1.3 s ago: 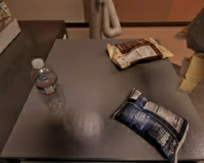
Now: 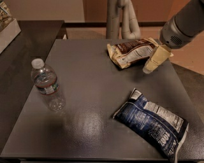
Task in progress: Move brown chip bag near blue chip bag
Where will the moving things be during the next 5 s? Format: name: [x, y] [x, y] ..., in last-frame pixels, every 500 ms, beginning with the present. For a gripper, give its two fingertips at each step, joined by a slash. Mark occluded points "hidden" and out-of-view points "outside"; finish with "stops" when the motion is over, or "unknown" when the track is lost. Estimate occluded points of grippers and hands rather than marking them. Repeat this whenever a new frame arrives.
brown chip bag: [138, 53] [138, 53] [138, 53] [138, 52] [138, 52] [138, 52] [138, 52] [136, 52] [131, 53] [132, 60] [134, 69]
robot gripper: [146, 71]/[155, 40] [139, 66]/[148, 39] [135, 64]/[143, 39] [135, 64]/[142, 40] [135, 64]/[142, 42] [135, 63]/[141, 46] [137, 59]/[140, 51] [137, 55]/[138, 51] [133, 55]/[134, 51] [133, 61]/[134, 57] [132, 70]/[134, 66]

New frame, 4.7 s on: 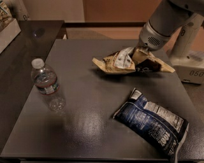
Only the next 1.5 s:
brown chip bag: [133, 62] [134, 72] [134, 77] [133, 79]
robot gripper: [133, 63]/[135, 59] [132, 73]/[134, 69] [130, 80]/[133, 71] [129, 83]/[133, 69]

